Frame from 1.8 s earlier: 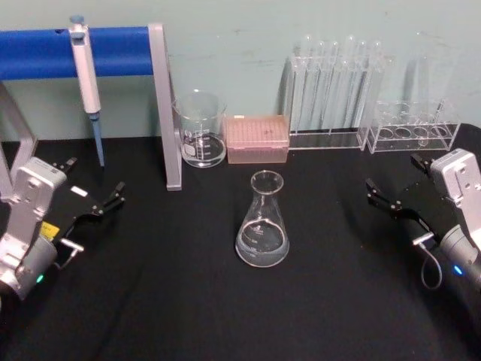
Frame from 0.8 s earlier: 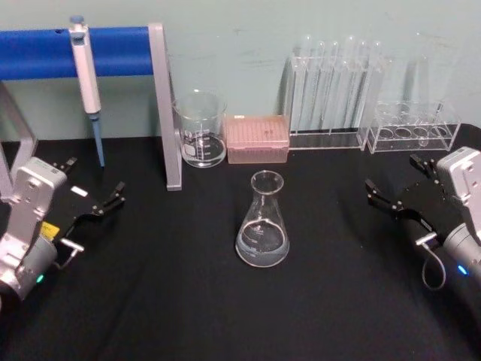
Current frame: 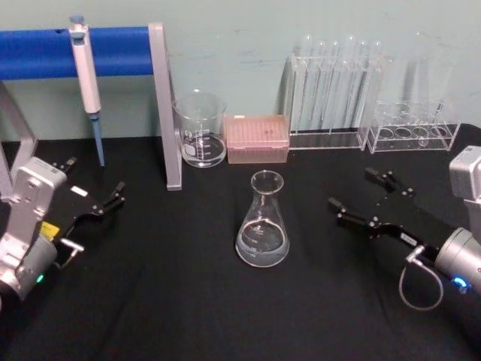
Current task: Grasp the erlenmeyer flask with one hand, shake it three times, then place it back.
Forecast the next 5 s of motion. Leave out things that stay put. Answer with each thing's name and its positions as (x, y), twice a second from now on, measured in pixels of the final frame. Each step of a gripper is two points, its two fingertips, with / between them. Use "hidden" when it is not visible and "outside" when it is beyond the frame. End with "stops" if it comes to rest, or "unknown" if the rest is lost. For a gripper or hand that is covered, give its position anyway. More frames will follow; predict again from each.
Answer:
robot's right gripper: (337, 202)/(373, 174) (302, 225)/(330, 193) (284, 227)/(310, 195) (271, 221)/(296, 188) (261, 215)/(285, 182) (256, 213)/(280, 180) (256, 213)/(279, 181) (254, 211)/(278, 179) stops

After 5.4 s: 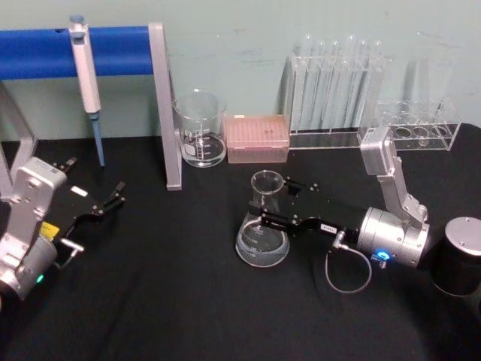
glass erlenmeyer flask: (263, 223) (263, 224) (262, 224) (273, 192) (296, 143) (320, 126) (300, 136) (241, 162) (226, 172) (294, 141) (360, 128)
robot's right gripper: (254, 206)/(270, 184) (257, 202)/(267, 188) (256, 201)/(267, 187) (268, 165)/(282, 153) (300, 111)/(317, 100) (326, 97)/(346, 88) (301, 106)/(319, 95) (229, 142)/(243, 126) (220, 149)/(233, 131) (288, 114)/(305, 101) (371, 98)/(392, 89)

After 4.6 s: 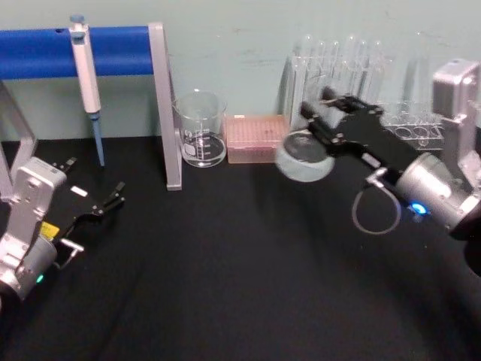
glass erlenmeyer flask: (310, 135) (372, 126) (311, 143) (250, 159) (250, 157) (322, 132) (305, 140) (288, 148) (271, 156) (268, 164) (267, 173)
robot's right gripper: (305, 109)/(323, 97) (372, 99)/(393, 90) (322, 109)/(340, 98) (245, 135)/(260, 119) (245, 132)/(261, 117) (323, 104)/(342, 93) (359, 103)/(379, 93) (303, 116)/(321, 104) (267, 131)/(283, 117) (265, 133)/(280, 118) (263, 149)/(277, 134)

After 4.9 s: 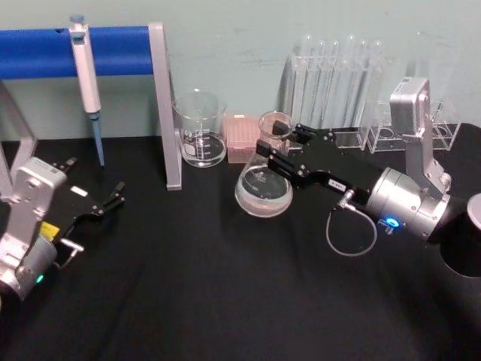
glass erlenmeyer flask: (267, 169) (267, 190) (268, 210) (268, 219) (268, 223) (268, 225) stops
robot's right gripper: (263, 145)/(277, 130) (264, 166)/(276, 152) (262, 189)/(273, 174) (261, 199)/(271, 183) (262, 202)/(272, 186) (261, 204)/(272, 188) (261, 206)/(271, 191) (261, 206)/(271, 191) (261, 206)/(271, 191) (256, 213)/(276, 184) (255, 216)/(278, 183)

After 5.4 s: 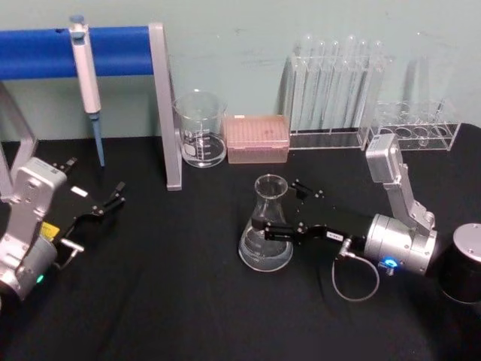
robot's right gripper: (256, 219)/(279, 187) (280, 233)/(303, 199) (323, 197)/(353, 172) (332, 156)/(371, 140) (325, 176)/(364, 161) (327, 182)/(365, 169) stops

